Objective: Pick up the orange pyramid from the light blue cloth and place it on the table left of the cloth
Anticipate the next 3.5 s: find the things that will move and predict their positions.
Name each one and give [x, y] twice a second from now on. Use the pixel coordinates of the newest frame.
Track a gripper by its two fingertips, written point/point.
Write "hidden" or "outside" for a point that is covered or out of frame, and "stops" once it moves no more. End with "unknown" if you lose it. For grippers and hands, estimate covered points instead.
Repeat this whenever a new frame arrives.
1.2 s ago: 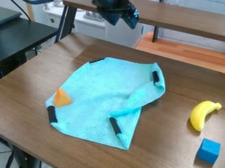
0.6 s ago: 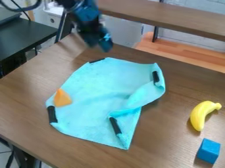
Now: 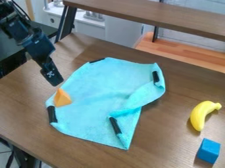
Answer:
orange pyramid: [62, 98] [62, 98] [62, 99] [65, 96] [62, 72] [52, 77] [43, 83] [33, 89]
black robot gripper: [53, 79]/[58, 84] [59, 89]/[64, 96] [64, 96]/[69, 103] [66, 93]/[72, 99] [63, 68]/[69, 72] [52, 69]/[62, 74] [42, 70]/[54, 75] [32, 70]/[47, 77]

